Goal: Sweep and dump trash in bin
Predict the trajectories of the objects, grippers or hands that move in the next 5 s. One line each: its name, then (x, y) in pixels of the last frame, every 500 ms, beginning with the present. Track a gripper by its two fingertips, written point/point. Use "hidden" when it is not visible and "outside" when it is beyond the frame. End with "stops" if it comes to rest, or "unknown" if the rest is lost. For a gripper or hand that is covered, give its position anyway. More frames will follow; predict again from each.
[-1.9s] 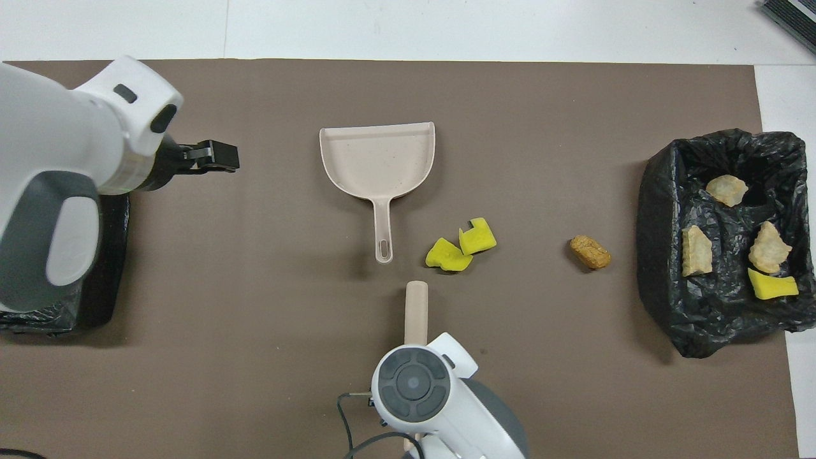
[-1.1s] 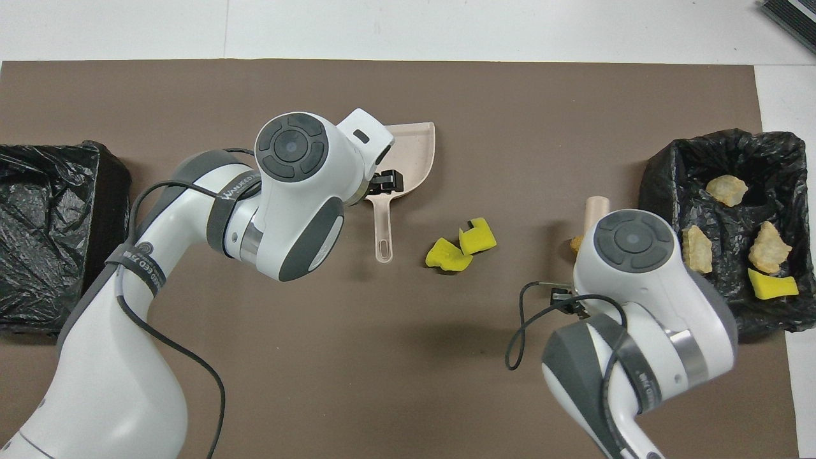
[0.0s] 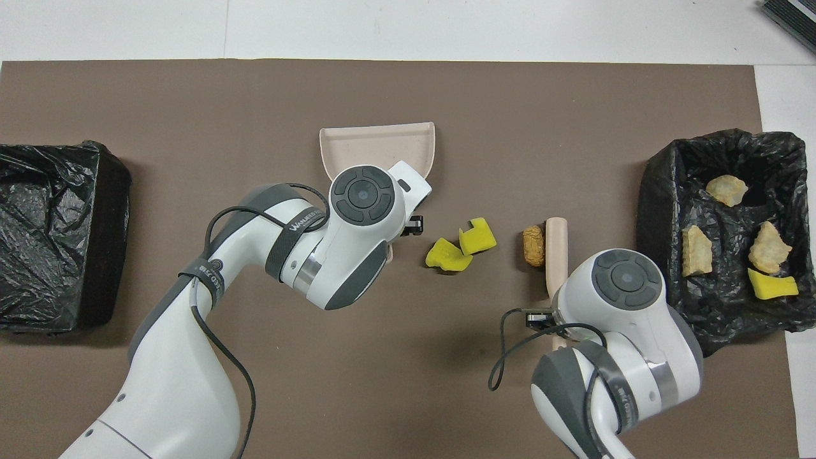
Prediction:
beige dustpan: (379, 172) (379, 172) (356, 143) (307, 164) (300, 222) (302, 262) (314, 263) (314, 261) (319, 251) stops
beige hand brush: (557, 298) (501, 309) (497, 294) (497, 303) (491, 319) (463, 323) (413, 329) (376, 329) (446, 278) (436, 256) (390, 279)
yellow sponge piece: (447, 256) (416, 261) (408, 264) (407, 264) (405, 264) (397, 264) (361, 265) (310, 278) (318, 272) (318, 269) (311, 270)
yellow and green sponge piece: (477, 236) (444, 240) (437, 241) (436, 241) (435, 241) (428, 240) (405, 232) (407, 223) (407, 223) (401, 225) (348, 235)
brown nugget: (534, 246) (471, 258) (462, 259) (460, 259) (456, 260) (439, 262) (385, 264) (332, 261) (343, 246) (345, 243) (316, 244)
robot's left gripper: (402, 227)/(362, 228) (386, 228)/(371, 228) (349, 208)/(333, 205) (254, 219)/(239, 208) (221, 262)/(215, 245) (228, 286)/(224, 270) (240, 291)/(236, 275) (241, 292)/(236, 276) (251, 290)/(244, 275) stops
robot's right gripper: (563, 326)/(549, 325) (507, 339)/(494, 340) (501, 330)/(487, 330) (506, 335)/(492, 336) (510, 354)/(496, 355) (474, 353)/(461, 354) (421, 362)/(408, 363) (371, 374)/(357, 376) (452, 316)/(439, 318) (463, 275)/(450, 278) (405, 305)/(393, 310)

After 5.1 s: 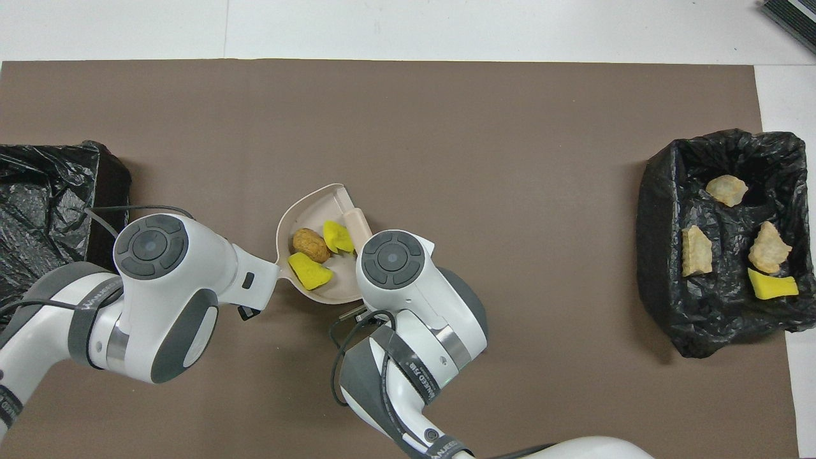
beige dustpan: (319, 249) (319, 247) (307, 229) (237, 192) (161, 164) (91, 162) (35, 178) (8, 232) (0, 271) (0, 276) (0, 267)
beige hand brush: (381, 284) (407, 270) (441, 264) (435, 281) (401, 316) (370, 350) (367, 363) (371, 370) stops
yellow sponge piece: (310, 270) (311, 270) (304, 251) (241, 216) (171, 188) (102, 187) (42, 208) hidden hidden hidden hidden
yellow and green sponge piece: (338, 237) (349, 228) (331, 206) (258, 165) (179, 133) (109, 131) (54, 152) (14, 211) (28, 245) (53, 250) (59, 250)
brown nugget: (310, 245) (306, 244) (292, 225) (220, 192) (144, 167) (73, 166) (16, 183) hidden (9, 256) (22, 257) (28, 258)
robot's left gripper: (252, 289)/(245, 275) (252, 289)/(245, 275) (254, 283)/(244, 271) (193, 253)/(179, 243) (121, 242)/(104, 235) (49, 236)/(30, 230) outside outside outside outside outside
robot's right gripper: (399, 308)/(387, 314) (419, 300)/(406, 305) (456, 298)/(443, 303) (462, 310)/(448, 315) (418, 351)/(404, 355) (373, 387)/(359, 388) (374, 397)/(360, 398) (381, 393)/(344, 395) (399, 374)/(344, 375) (459, 315)/(400, 321) (526, 260)/(468, 270)

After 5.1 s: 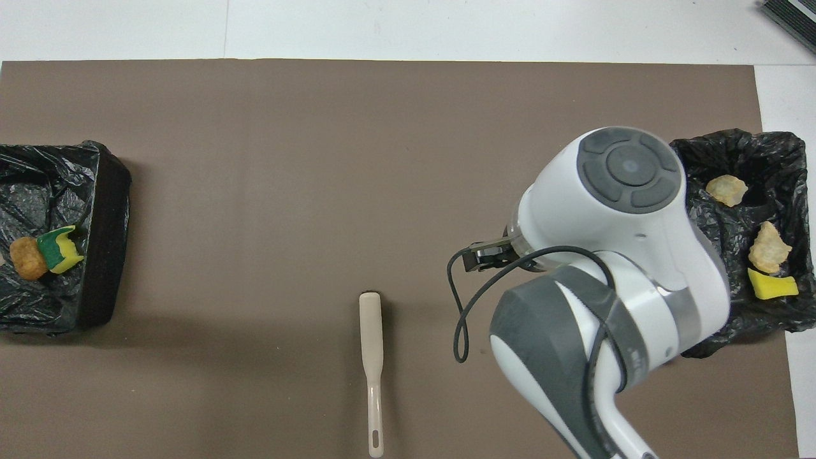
beige dustpan: (0, 265) (0, 261) hidden hidden (33, 189) (83, 168) (156, 154) (218, 143) (316, 163) (367, 177) (383, 182)
robot's left gripper: outside outside outside outside outside (17, 246)/outside (130, 234)/(108, 229) (207, 222)/(187, 220) (334, 233)/(317, 233) (373, 249)/(356, 249) (380, 250)/(364, 249)
robot's right gripper: (537, 252)/(480, 263) (640, 204)/(580, 222) (763, 198)/(692, 207) (788, 208)/(718, 209) stops

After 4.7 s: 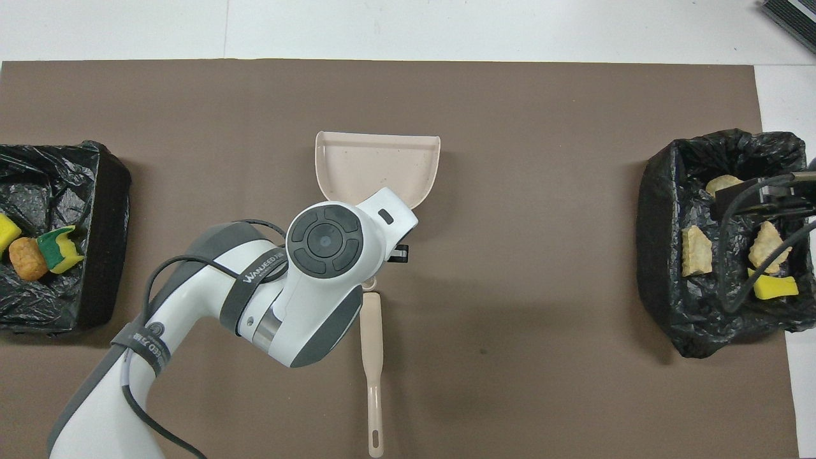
beige dustpan: (376, 181) (386, 182) (396, 192) (396, 200) stops
robot's left gripper: (377, 251)/(360, 250) (385, 251)/(369, 250) (397, 260)/(381, 259) (410, 256)/(383, 258) (393, 223)/(344, 233) (290, 191)/(236, 205) (183, 206)/(125, 210) (97, 218)/(34, 214) (57, 213)/outside (45, 233)/outside (39, 239)/outside

